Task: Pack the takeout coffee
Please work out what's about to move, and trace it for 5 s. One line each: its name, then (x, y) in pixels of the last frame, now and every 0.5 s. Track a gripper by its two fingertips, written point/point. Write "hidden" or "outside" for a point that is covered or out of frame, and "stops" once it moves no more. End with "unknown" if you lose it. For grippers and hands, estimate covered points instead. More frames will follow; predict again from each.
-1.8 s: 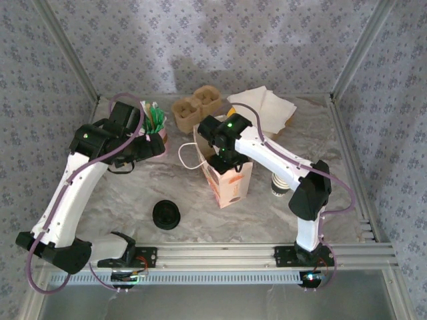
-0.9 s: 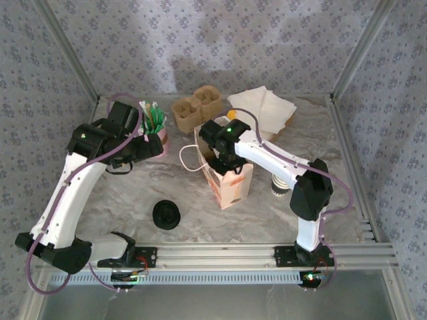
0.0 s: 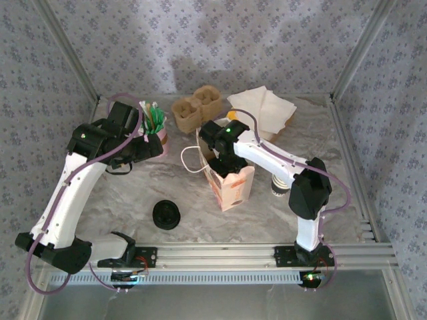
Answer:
robot's left gripper: (126, 158)/(154, 149) (126, 158)/(154, 149) (126, 158)/(154, 149) (126, 158)/(154, 149) (125, 158)/(154, 148) (125, 157)/(153, 147) (125, 157)/(153, 148) (125, 157)/(153, 147) (125, 157)/(153, 147) (142, 153)/(168, 145) (168, 151)/(192, 146)

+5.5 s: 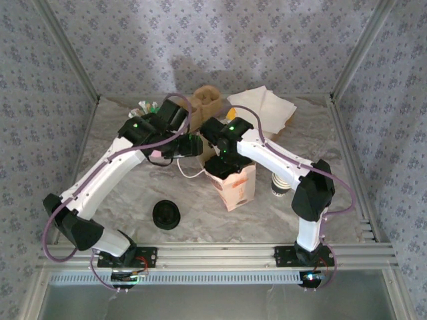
robot's left gripper: (180, 152)/(197, 150) (189, 153)/(194, 152) (196, 150)/(196, 150) (196, 150)/(196, 150) (195, 149)/(195, 149) (194, 149)/(194, 149) (192, 149)/(192, 149) (192, 149)/(192, 149) (192, 149)/(192, 149) (192, 148)/(192, 148) (189, 148)/(189, 148)
robot's right gripper: (216, 176)/(239, 165) (217, 176)/(239, 165) (216, 175)/(239, 164) (214, 173)/(236, 162) (213, 173)/(234, 161) (212, 174)/(232, 160) (209, 176)/(226, 161) (211, 170)/(229, 156) (208, 163)/(228, 152) (207, 159)/(226, 148) (206, 158)/(223, 146)

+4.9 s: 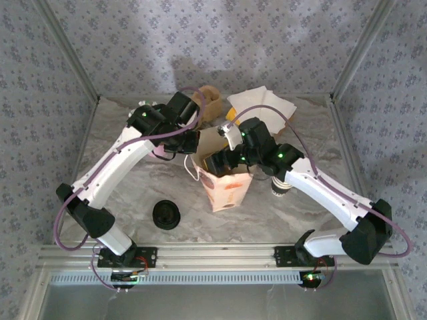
paper bag with handles: (222, 168) (220, 167) (215, 166) (213, 166) stops
robot's left gripper: (190, 148)/(190, 148) (188, 148)/(188, 148) (186, 147)/(189, 148) (181, 145)/(195, 146) (172, 130)/(200, 130) (140, 103)/(169, 97) (131, 106)/(147, 100) (139, 106)/(147, 103) (141, 107)/(147, 104) (142, 107)/(147, 105) (146, 107)/(146, 107)
robot's right gripper: (207, 159)/(224, 147) (209, 157)/(226, 145) (207, 147)/(224, 135) (208, 143)/(224, 132) (214, 128)/(232, 120) (242, 102)/(258, 107) (236, 96)/(247, 100) (237, 99)/(247, 104) stops

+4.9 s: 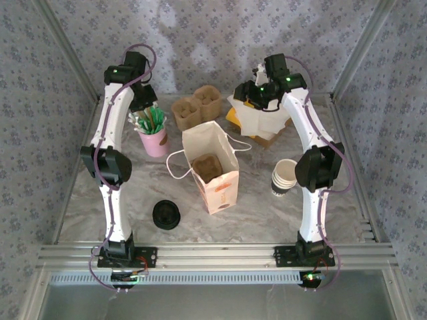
brown stir stick: (151, 120) (151, 120) (151, 120) (151, 120) (151, 120) (150, 120) (150, 121) (152, 120) (157, 122) (155, 117) (153, 111)
robot's left gripper: (145, 107)/(146, 106) (149, 107)/(149, 107) (139, 105)/(147, 101) (146, 111)/(152, 109) (147, 109)/(147, 109) (144, 103)/(144, 103) (140, 112)/(144, 111) (142, 106)/(147, 104) (153, 113)/(160, 111) (155, 108)/(155, 108) (149, 98)/(149, 98)
robot's right gripper: (236, 98)/(245, 103) (235, 98)/(245, 103) (234, 98)/(244, 104) (233, 98)/(243, 104) (233, 98)/(243, 104) (230, 101)/(240, 106) (230, 101)/(240, 107) (230, 102)/(240, 108) (231, 105)/(241, 111) (231, 105)/(241, 111) (235, 100)/(245, 106)

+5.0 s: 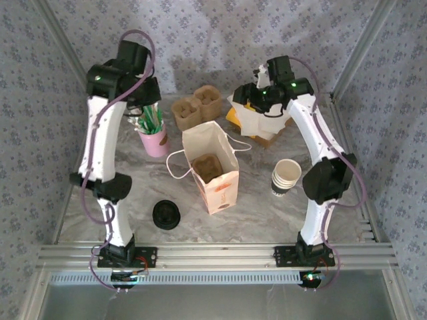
brown stir stick: (153, 111) (162, 116) (183, 139) (195, 139) (200, 136) (202, 153) hidden hidden hidden hidden hidden
robot's left gripper: (149, 98)/(149, 98) (135, 102)/(135, 102) (161, 124)/(161, 124) (185, 123)/(185, 123) (194, 119)/(194, 119) (194, 122)/(203, 123) (179, 104)/(199, 105) (167, 105)/(192, 106) stops
robot's right gripper: (234, 100)/(245, 106) (245, 110)/(256, 116) (252, 108)/(264, 115) (254, 112)/(266, 119) (260, 112)/(274, 120) (256, 111)/(274, 116) (249, 106)/(266, 109) (238, 112)/(257, 113) (240, 113)/(256, 113) (246, 113)/(261, 114) (272, 107)/(289, 114)

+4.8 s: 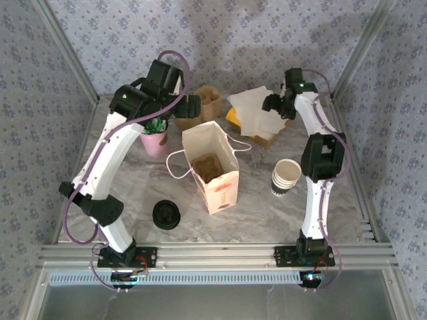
white paper napkin: (276, 113) (276, 113) (276, 113) (276, 113) (276, 113) (276, 113) (276, 113) (276, 112) (276, 111) (276, 109) (277, 94)
robot's left gripper: (168, 106)/(193, 106) (171, 105)/(196, 105) (180, 105)/(204, 105) (185, 103)/(209, 104) (187, 106)/(211, 107) (188, 106)/(212, 108) (188, 104)/(213, 106) (189, 104)/(213, 106) (189, 105)/(214, 107) (193, 107)/(218, 109) (187, 99)/(217, 105)
robot's right gripper: (266, 110)/(282, 115) (277, 104)/(293, 113) (289, 102)/(302, 112) (287, 101)/(296, 109) (289, 102)/(296, 108) (289, 100)/(297, 105) (290, 100)/(300, 106) (289, 105)/(297, 110) (291, 107)/(293, 108) (292, 93)/(293, 93) (284, 73)/(284, 73)

